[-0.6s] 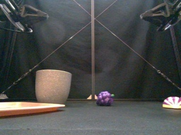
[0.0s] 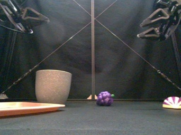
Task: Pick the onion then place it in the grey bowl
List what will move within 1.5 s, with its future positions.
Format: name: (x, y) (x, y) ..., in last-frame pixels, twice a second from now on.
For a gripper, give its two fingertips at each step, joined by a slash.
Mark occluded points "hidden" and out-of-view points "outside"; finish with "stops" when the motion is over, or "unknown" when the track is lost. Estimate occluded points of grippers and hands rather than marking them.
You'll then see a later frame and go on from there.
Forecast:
left gripper: (49, 20)/(48, 21) (50, 22)/(49, 24) (50, 23)/(49, 25) (50, 25)/(49, 26)
right gripper: (141, 26)/(138, 36) (171, 59)/(165, 71) (177, 90)/(175, 93) (176, 94)/(170, 99)

